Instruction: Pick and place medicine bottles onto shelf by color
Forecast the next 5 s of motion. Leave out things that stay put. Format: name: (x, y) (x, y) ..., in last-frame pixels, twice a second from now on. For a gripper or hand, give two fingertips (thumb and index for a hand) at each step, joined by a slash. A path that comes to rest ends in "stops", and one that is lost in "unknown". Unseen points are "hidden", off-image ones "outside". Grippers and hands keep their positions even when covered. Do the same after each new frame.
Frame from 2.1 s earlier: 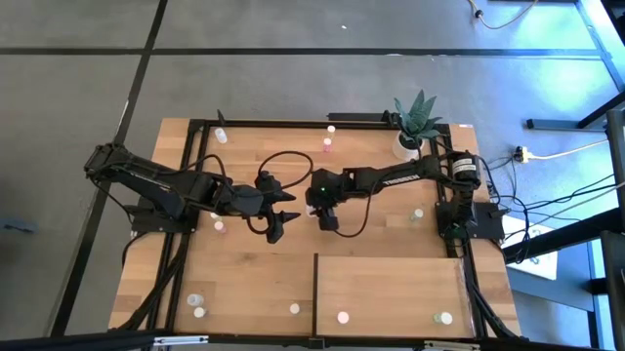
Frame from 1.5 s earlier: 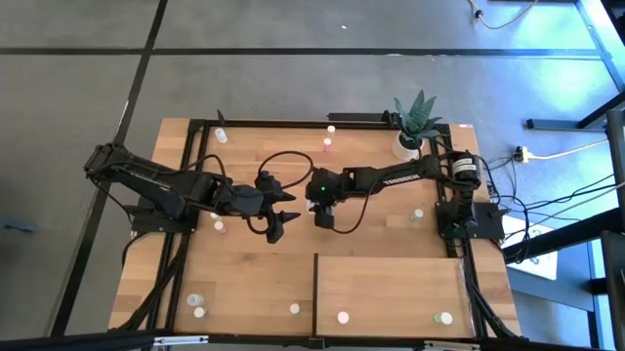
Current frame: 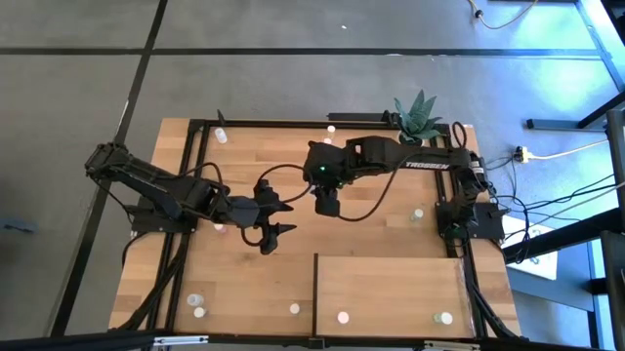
large white medicine bottle: hidden hidden (365, 191) (387, 220) (409, 265) (432, 294) (416, 303) (414, 309) (417, 308) stops
robot's left gripper: (294, 210)/(297, 226) (294, 210)/(297, 226) (296, 210)/(298, 226) (306, 214)/(305, 231) (312, 225)/(305, 244) (306, 245)/(296, 264) (303, 252)/(292, 272) stops
robot's right gripper: (313, 193)/(314, 183) (332, 196)/(332, 185) (363, 196)/(363, 184) (383, 225)/(384, 213) (408, 274)/(404, 260) (434, 302)/(427, 287) (414, 316)/(408, 301) (412, 322)/(407, 307) (417, 313)/(412, 299) (420, 312)/(414, 299) (419, 319)/(412, 306)

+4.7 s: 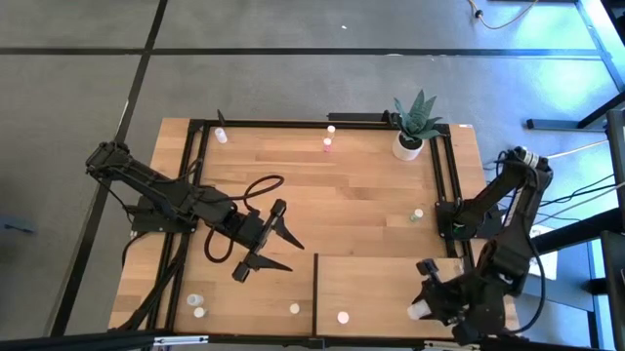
robot's left gripper: (304, 250)/(293, 270) (303, 250)/(293, 271) (303, 250)/(293, 271) (303, 250)/(293, 271) (303, 250)/(293, 270) (303, 250)/(293, 270) (304, 231)/(297, 252) (293, 217)/(289, 237) (274, 218)/(276, 233) (251, 221)/(258, 232) (241, 221)/(252, 228)
robot's right gripper: (420, 317)/(414, 304) (418, 319)/(411, 306) (418, 319)/(411, 305) (421, 325)/(411, 307) (420, 324)/(410, 306) (422, 322)/(412, 304) (416, 302)/(409, 283) (407, 281)/(402, 262) (384, 254)/(383, 236) (368, 235)/(369, 219) (364, 231)/(362, 216)

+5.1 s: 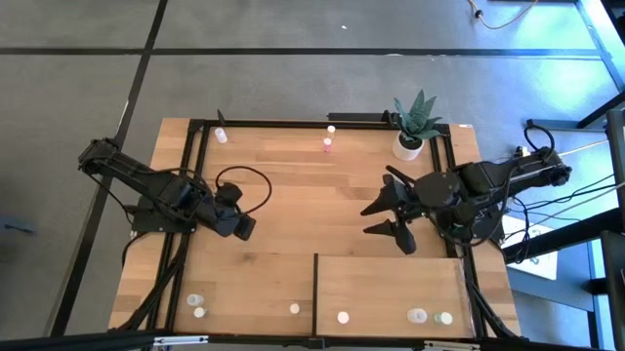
robot's left gripper: (240, 221)/(252, 227) (251, 189)/(263, 192) (255, 176)/(267, 179) (255, 179)/(267, 182) (232, 201)/(246, 202) (228, 202)/(243, 204) (222, 200)/(237, 204) (221, 198)/(233, 206) (217, 198)/(230, 206) (218, 200)/(231, 208) (217, 206)/(230, 214)
robot's right gripper: (364, 231)/(361, 215) (361, 217)/(357, 202) (365, 211)/(364, 196) (365, 210)/(364, 196) (365, 210)/(364, 196) (364, 207)/(363, 192) stops

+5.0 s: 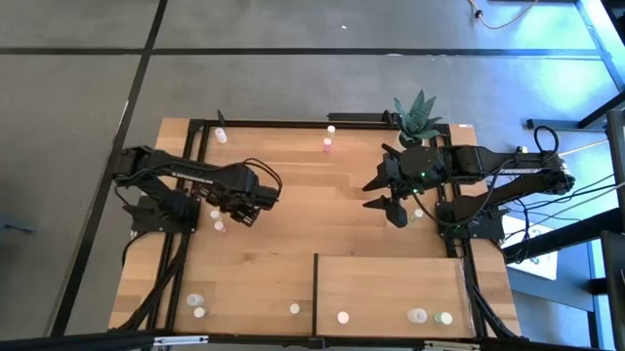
robot's left gripper: (217, 206)/(230, 214) (219, 209)/(230, 218) (251, 226)/(259, 238) (271, 269)/(270, 285) (279, 294)/(277, 311) (289, 294)/(289, 311) (296, 302)/(294, 320) stops
robot's right gripper: (363, 205)/(363, 190) (363, 205)/(363, 190) (363, 205)/(363, 190) (363, 205)/(363, 190) (367, 221)/(362, 205) (371, 231)/(365, 215) stops

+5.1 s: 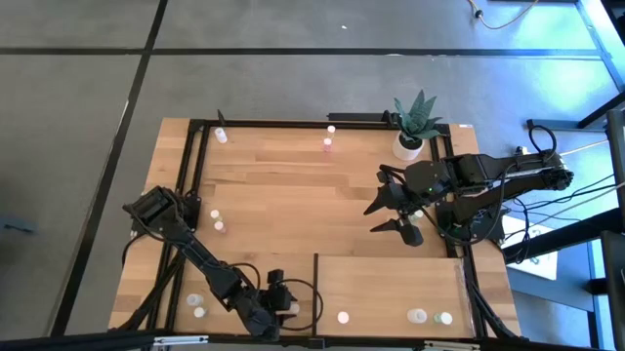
small white-capped medicine bottle: (294, 308) (294, 308) (293, 308) (288, 302) (281, 277) (284, 233) (293, 192) (300, 183) (310, 189) (320, 194) (324, 197)
robot's left gripper: (297, 302)/(296, 315) (297, 304)/(296, 312) (296, 305)/(296, 313) (294, 303)/(294, 311) (283, 274)/(284, 282) (286, 227)/(289, 234) (298, 184)/(301, 190) (302, 181)/(305, 187) (311, 188)/(314, 194) (320, 192)/(323, 198) (326, 195)/(329, 200)
robot's right gripper: (370, 231)/(365, 215) (370, 230)/(365, 214) (370, 230)/(365, 214) (371, 231)/(365, 215) (371, 231)/(365, 215) (368, 224)/(364, 208) (363, 210)/(362, 193) (361, 194)/(362, 178) (360, 186)/(363, 170) stops

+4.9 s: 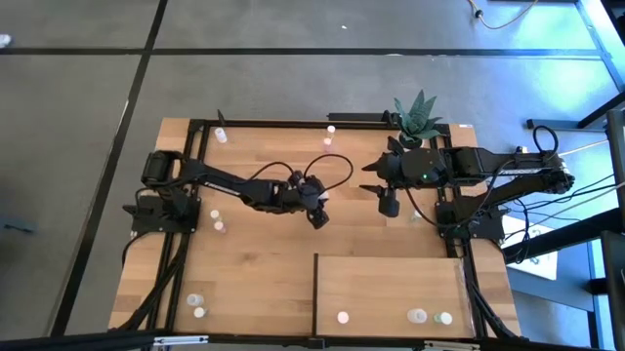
hand on the left: outside outside outside outside outside outside outside outside (392, 28)/(379, 31) (432, 42)/(419, 45) (499, 78)/(485, 80)

